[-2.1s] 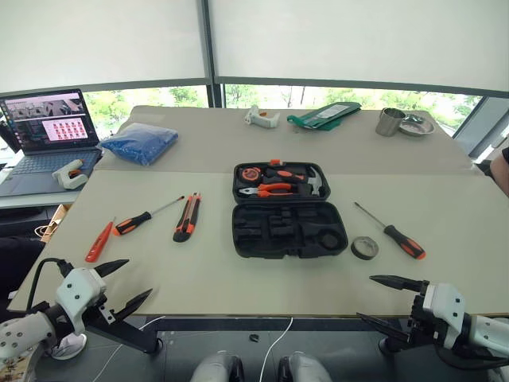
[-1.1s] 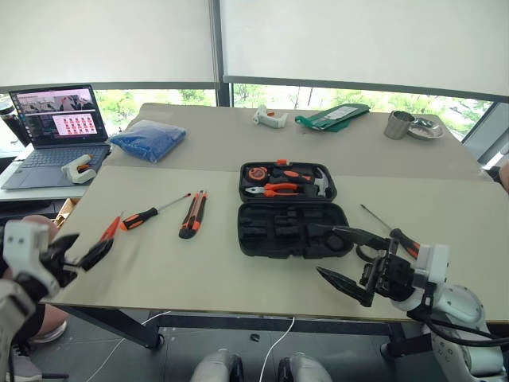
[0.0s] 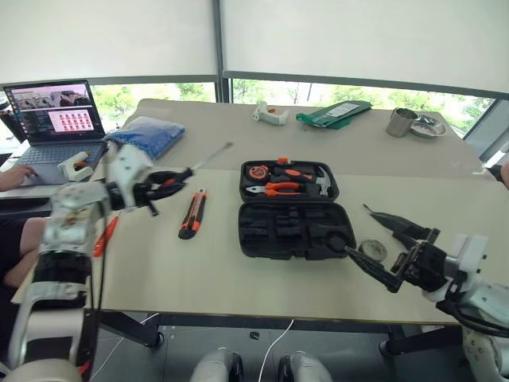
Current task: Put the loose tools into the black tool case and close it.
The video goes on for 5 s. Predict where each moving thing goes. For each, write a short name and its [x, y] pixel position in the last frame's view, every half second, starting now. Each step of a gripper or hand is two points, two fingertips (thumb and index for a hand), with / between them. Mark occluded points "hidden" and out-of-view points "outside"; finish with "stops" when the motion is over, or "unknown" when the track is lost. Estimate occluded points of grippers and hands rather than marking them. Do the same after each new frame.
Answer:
black and orange screwdriver: [188, 173] [278, 204] [283, 208] [284, 212] [286, 210] [285, 209] [285, 210] [285, 210] [284, 211] stops
left gripper: [180, 173]/[187, 184] [278, 200]/[279, 206] [282, 205]/[283, 212] [282, 209]/[283, 216] [287, 203]/[287, 213] [287, 205]/[288, 212] [288, 206]/[288, 212] [289, 205]/[289, 211] [279, 189]/[283, 202] [261, 181]/[268, 205] [243, 205]/[249, 239]
right gripper: [370, 214]/[344, 247] [384, 224]/[362, 255] [383, 230]/[361, 263] [382, 234]/[359, 266] [382, 236]/[358, 268] [382, 239]/[358, 269] [384, 242]/[358, 271] [385, 241]/[359, 270] [424, 252]/[391, 275] [455, 259]/[420, 276] [442, 247]/[413, 263]
human hand: [24, 168]/[37, 174] [18, 161]/[30, 163] [23, 168]/[36, 171] [28, 167]/[41, 172] [28, 167]/[41, 171] [26, 168]/[40, 170] [25, 168]/[40, 169] [29, 168]/[43, 173] [30, 161]/[45, 164] [33, 151]/[48, 151] [42, 142]/[58, 143]

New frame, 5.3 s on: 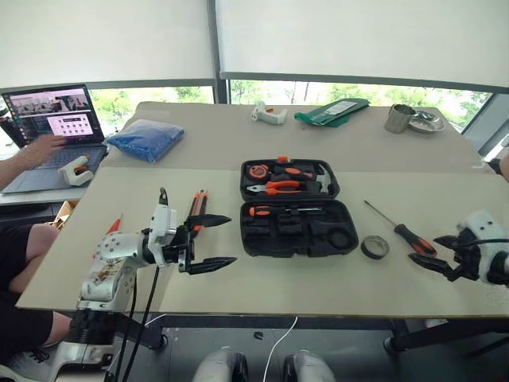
black and orange screwdriver: [280, 210] [279, 209] [276, 209] [277, 209] [275, 209] [274, 208] [270, 209] [273, 209] stops
black and orange screwdriver: [405, 232] [403, 221] [336, 207] [315, 211] [307, 213] [305, 213] [301, 213] [304, 215] stops
red voltage tester pen: [107, 238] [107, 239] [104, 239] [104, 239] [101, 241] [100, 241] [95, 244] [99, 242] [103, 239] [105, 237] [116, 238]
orange and black utility knife: [195, 214] [194, 214] [192, 213] [192, 213] [189, 215] [188, 215] [184, 216] [188, 216] stops
roll of black tape: [375, 247] [373, 245] [370, 244] [371, 244] [368, 242] [367, 242] [362, 240] [367, 244] stops
black tool case: [296, 209] [295, 209] [292, 208] [292, 208] [289, 207] [289, 207] [284, 207] [288, 208] [291, 208] stops
left gripper: [232, 220]/[238, 259] [235, 217]/[240, 256] [226, 211]/[237, 246] [223, 211]/[236, 245] [221, 212]/[236, 244] [220, 212]/[235, 244] [220, 213]/[235, 244] [182, 217]/[204, 243] [83, 275]/[117, 282] [52, 257]/[90, 256] [110, 233]/[137, 235]
right gripper: [433, 240]/[408, 255] [425, 230]/[415, 240] [356, 205]/[354, 215] [336, 205]/[334, 216] [327, 191]/[323, 209] [307, 204]/[306, 213] [294, 209]/[294, 215] [304, 196]/[301, 203] [331, 229]/[323, 257] [332, 227]/[320, 265] [326, 208]/[312, 247]

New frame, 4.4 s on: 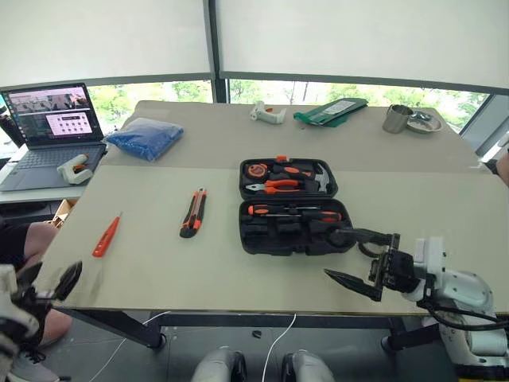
red voltage tester pen: [107, 236] [101, 240] [177, 229] [253, 217] [275, 216] [280, 219] stops
left gripper: [41, 262]/[81, 261] [95, 236]/[125, 236] [171, 224]/[186, 230] [246, 213]/[247, 224] [268, 211]/[268, 220] [275, 213]/[274, 223] [277, 214]/[276, 224] [276, 214]/[276, 223] [282, 211]/[282, 222] [296, 205]/[299, 217] [282, 212]/[282, 218]
right gripper: [335, 232]/[324, 270] [320, 208]/[306, 247] [349, 208]/[333, 246] [378, 208]/[360, 245] [386, 214]/[367, 250] [387, 219]/[367, 255] [386, 222]/[366, 257] [383, 223]/[363, 258] [380, 222]/[360, 258] [378, 223]/[359, 257] [376, 224]/[357, 259]

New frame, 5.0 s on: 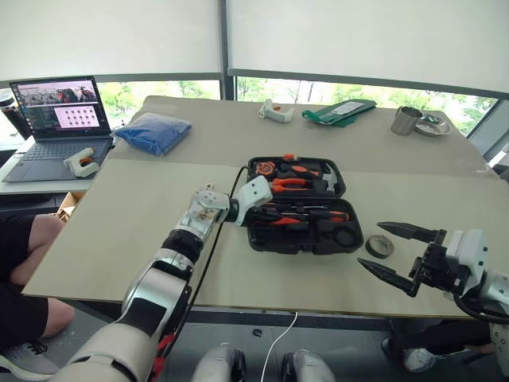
orange and black utility knife: hidden hidden [194, 212] [197, 211] [198, 211] [217, 207] [259, 215] [290, 230] [298, 234] [300, 236] [300, 239]
left gripper: [282, 212]/[282, 218] [257, 190]/[260, 201] [223, 177]/[232, 193] [205, 196]/[214, 204] [189, 212]/[209, 208] [213, 204]/[226, 210] [258, 207]/[260, 226] [284, 224]/[285, 239] [291, 227]/[292, 242] [297, 227]/[299, 242] [303, 211]/[306, 228]
right gripper: [376, 224]/[357, 259] [378, 221]/[358, 256] [377, 220]/[356, 254] [367, 216]/[348, 250] [362, 209]/[344, 244] [376, 215]/[357, 248] [391, 224]/[372, 257] [403, 240]/[383, 274] [404, 241]/[384, 275] [401, 240]/[381, 273] [398, 235]/[378, 268]

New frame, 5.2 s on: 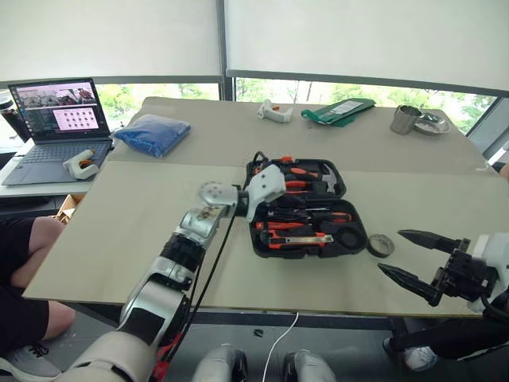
roll of black tape: [380, 246] [383, 247] [382, 246] [379, 246] [379, 246] [379, 246] [379, 246] [372, 225] [365, 205] [342, 222] [344, 233]
left gripper: [305, 201]/[308, 218] [301, 233]/[302, 240] [304, 232]/[305, 239] [303, 236]/[304, 243] [285, 230]/[287, 247] [264, 223]/[267, 253] [247, 217]/[251, 258] [249, 216]/[254, 257] [251, 216]/[256, 257] [256, 217]/[261, 259] [255, 220]/[259, 263]
right gripper: [397, 232]/[378, 264] [395, 231]/[375, 263] [396, 234]/[376, 266] [395, 236]/[374, 267] [393, 235]/[374, 266] [390, 235]/[373, 265] [383, 234]/[369, 262] [371, 220]/[362, 239] [360, 207]/[355, 216] [341, 223]/[336, 234] [344, 230]/[340, 244]

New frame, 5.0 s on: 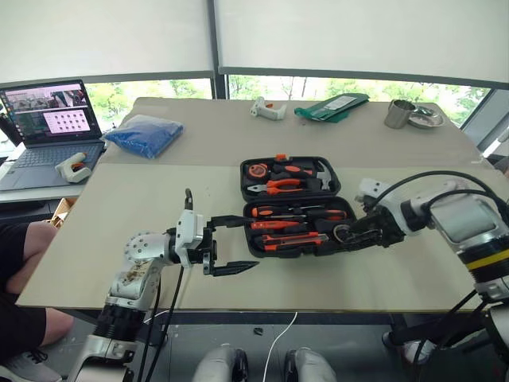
black and orange screwdriver: [282, 210] [281, 210] [280, 210] [278, 212] [278, 225] [278, 238] [276, 241] [276, 241] [274, 239] stops
black and orange screwdriver: [313, 215] [311, 215] [310, 214] [308, 217] [309, 232] [310, 248] [309, 251] [309, 251] [305, 248] stops
red voltage tester pen: [276, 225] [275, 225] [274, 225] [272, 228] [269, 242] [267, 255] [266, 258] [266, 259] [263, 255] stops
orange and black utility knife: [293, 241] [292, 241] [291, 241] [289, 244] [286, 260] [283, 277] [281, 280] [281, 280] [278, 277] stops
roll of black tape: [344, 233] [344, 233] [343, 232] [341, 235] [342, 255] [343, 274] [342, 277] [342, 277] [339, 274] stops
black tool case: [297, 208] [296, 207] [294, 207] [293, 210] [293, 224] [294, 238] [293, 241] [293, 241] [290, 239] stops
left gripper: [255, 220]/[259, 263] [250, 214]/[253, 243] [245, 208]/[247, 222] [239, 207]/[240, 212] [223, 213]/[228, 220] [208, 219]/[216, 229] [217, 216]/[225, 226] [246, 210]/[247, 216] [239, 208]/[241, 213] [239, 207]/[241, 212] [245, 205]/[246, 209]
right gripper: [344, 230]/[340, 244] [347, 211]/[340, 228] [337, 202]/[336, 213] [333, 199]/[335, 205] [354, 209]/[350, 217] [374, 219]/[365, 228] [361, 211]/[352, 220] [332, 212]/[330, 217] [336, 208]/[334, 213] [332, 206]/[332, 211] [332, 206]/[331, 211]

